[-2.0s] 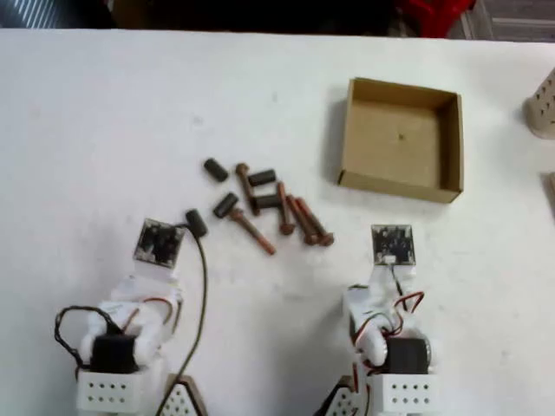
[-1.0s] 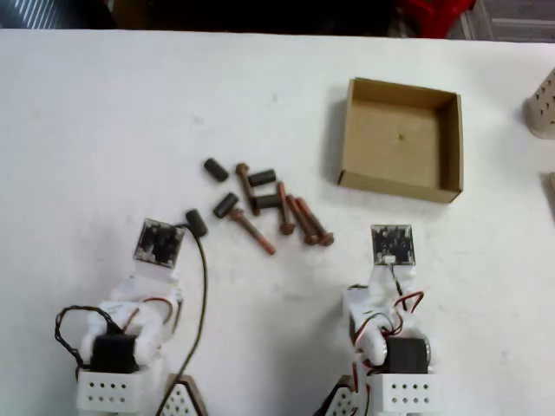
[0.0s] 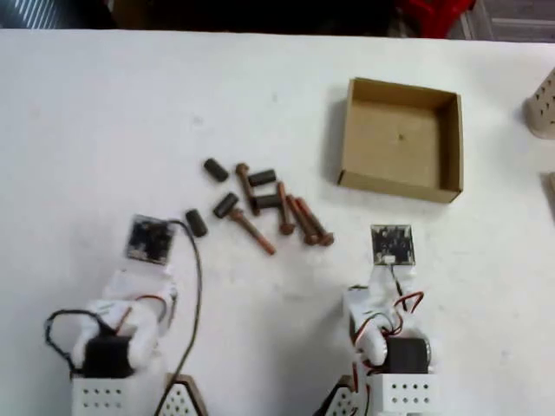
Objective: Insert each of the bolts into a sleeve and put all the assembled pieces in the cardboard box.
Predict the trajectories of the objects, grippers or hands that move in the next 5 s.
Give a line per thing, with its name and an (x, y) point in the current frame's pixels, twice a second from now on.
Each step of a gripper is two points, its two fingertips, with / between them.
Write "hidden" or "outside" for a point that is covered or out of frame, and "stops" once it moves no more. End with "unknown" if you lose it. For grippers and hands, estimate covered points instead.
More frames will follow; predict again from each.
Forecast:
left gripper: (149, 307)/(158, 309) (121, 302)/(130, 302) (102, 293)/(113, 292) (91, 283)/(102, 280) (80, 272)/(92, 269) (79, 269)/(92, 265) (79, 265)/(91, 261) (79, 263)/(91, 260) (83, 261)/(96, 258) (94, 254)/(109, 252) (168, 231)/(191, 233)
right gripper: (366, 312)/(376, 312) (346, 305)/(356, 301) (305, 286)/(317, 279) (250, 261)/(265, 249) (195, 236)/(213, 220) (193, 234)/(212, 218) (191, 231)/(210, 216) (193, 229)/(210, 215) (226, 225)/(239, 216) (300, 220)/(314, 214) (334, 245)/(348, 240)

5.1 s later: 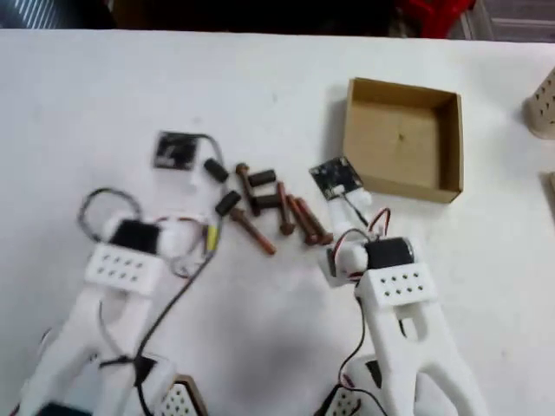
rusty bolt: (252, 231) (252, 231) (257, 229) (258, 228) (249, 229) (244, 228) (240, 228) (240, 228) (238, 226) (226, 224) (214, 222)
black sleeve: (262, 178) (262, 178) (262, 178) (262, 178) (274, 175) stops
rusty bolt: (248, 189) (248, 189) (248, 189) hidden (261, 185) stops
left gripper: (186, 225)/(211, 228) (228, 221)/(254, 223) (232, 220)/(259, 219) (239, 221)/(265, 215) (240, 215)/(261, 212) (239, 213)/(259, 211) (232, 214)/(259, 214) (232, 218)/(256, 218) (234, 213)/(245, 214) (221, 210)/(233, 212) (209, 208)/(220, 209)
right gripper: (339, 251)/(353, 246) (339, 251)/(353, 246) (341, 251)/(354, 246) (341, 253)/(355, 248) (341, 253)/(355, 248) (341, 254)/(355, 249) (341, 254)/(355, 249) (341, 256)/(355, 250) (336, 253)/(350, 248) (313, 239)/(328, 235) (289, 226)/(306, 221)

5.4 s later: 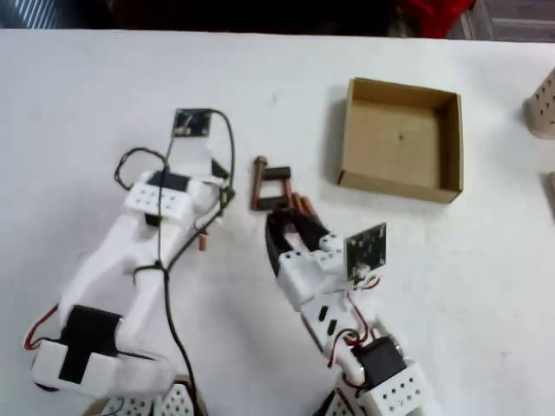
black sleeve: (281, 216) (269, 202) (262, 194) (252, 196) (245, 198) (239, 200) hidden hidden hidden hidden hidden
rusty bolt: (204, 221) (197, 205) hidden (188, 129) (208, 131) (226, 135) (236, 145) (238, 154) (237, 156) stops
left gripper: (199, 206)/(210, 207) (191, 182)/(203, 183) (185, 156)/(197, 157) (180, 127)/(193, 127) (199, 128)/(214, 128) (217, 131)/(234, 131) (227, 142)/(244, 142) (230, 151)/(247, 152) (228, 153)/(246, 153) (227, 153)/(244, 153) (226, 155)/(250, 156)
right gripper: (271, 215)/(289, 211) (258, 205)/(279, 198) (250, 199)/(270, 190) (241, 200)/(261, 192) (235, 200)/(254, 193) (230, 201)/(248, 193) (231, 202)/(249, 194) (231, 202)/(249, 194) (231, 201)/(250, 192) stops

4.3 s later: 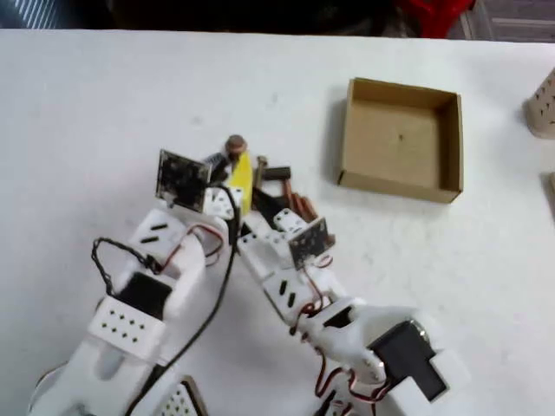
black sleeve: hidden hidden hidden hidden hidden (253, 183) (286, 172) (350, 156) hidden hidden hidden
rusty bolt: (236, 156) (235, 156) (237, 166) (232, 166) (239, 188) (250, 183) (286, 170) (351, 153) (384, 103) hidden hidden
left gripper: (227, 153)/(245, 153) (225, 153)/(244, 153) (227, 158)/(259, 161) (219, 156)/(251, 159) (216, 160)/(271, 178) (185, 171)/(206, 176) (165, 188)/(177, 189) (165, 200)/(176, 201) (168, 215)/(178, 217) (168, 218)/(179, 220) (162, 218)/(172, 219)
right gripper: (232, 198)/(251, 189) (232, 198)/(251, 189) (232, 198)/(251, 189) (232, 198)/(251, 189) (233, 198)/(252, 188) (242, 187)/(261, 178) (277, 173)/(296, 166) (340, 153)/(359, 150) (375, 109)/(393, 109) (384, 123)/(401, 123) (376, 126)/(400, 126)

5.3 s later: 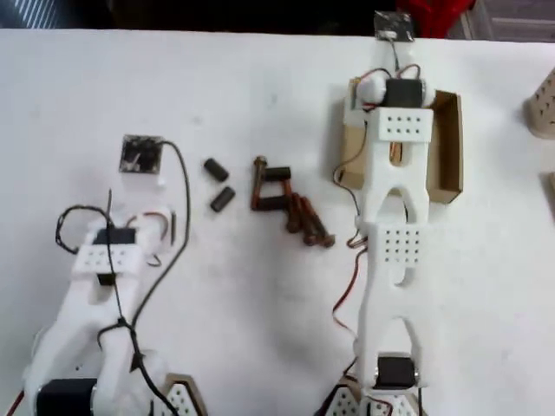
left gripper: (157, 218)/(167, 218) (147, 218)/(157, 218) (147, 220)/(157, 220) (147, 224)/(157, 225) (147, 223)/(157, 224) stops
right gripper: (370, 125)/(399, 124) (308, 141)/(332, 132) (277, 179)/(293, 159) (271, 212)/(279, 189) (271, 213)/(277, 191) (271, 204)/(275, 189) (275, 187)/(280, 173) (284, 180)/(294, 168) (305, 206)/(318, 197) (309, 238)/(324, 229) (281, 227)/(298, 218)

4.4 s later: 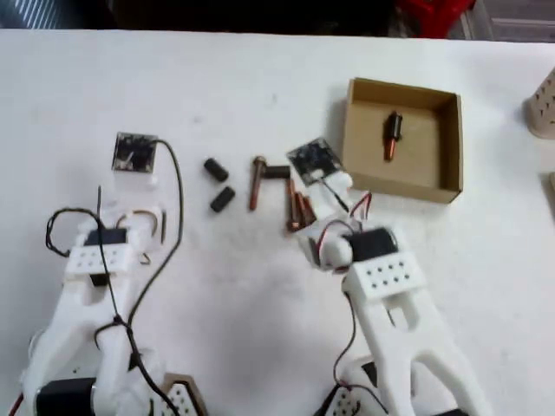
black sleeve: (277, 172) (277, 172) (277, 172) (277, 172) (277, 172) (277, 172) (277, 172) (277, 172) (275, 172) (268, 177) (261, 172)
black sleeve: hidden hidden (264, 212) (266, 207) (284, 203) (292, 202) (292, 202) (292, 202) (292, 202) (292, 202) (284, 204)
rusty bolt: (256, 183) (256, 183) (256, 183) (256, 183) (256, 183) (256, 183) (256, 183) (255, 183) (253, 182) (245, 188) hidden
left gripper: (146, 218)/(156, 219) (146, 218)/(156, 219) (146, 218)/(156, 219) (155, 216)/(165, 217) (213, 196)/(236, 200) (241, 178)/(266, 185) (252, 175)/(275, 182) (252, 174)/(274, 180) (251, 172)/(271, 178) (246, 174)/(263, 179) (238, 168)/(256, 174)
right gripper: (315, 240)/(329, 231) (287, 229)/(303, 220) (259, 218)/(277, 209) (254, 208)/(274, 199) (272, 205)/(293, 195) (280, 204)/(301, 193) (280, 204)/(301, 193) (280, 204)/(301, 193) (280, 204)/(301, 193) (280, 204)/(301, 193) (272, 206)/(293, 197)

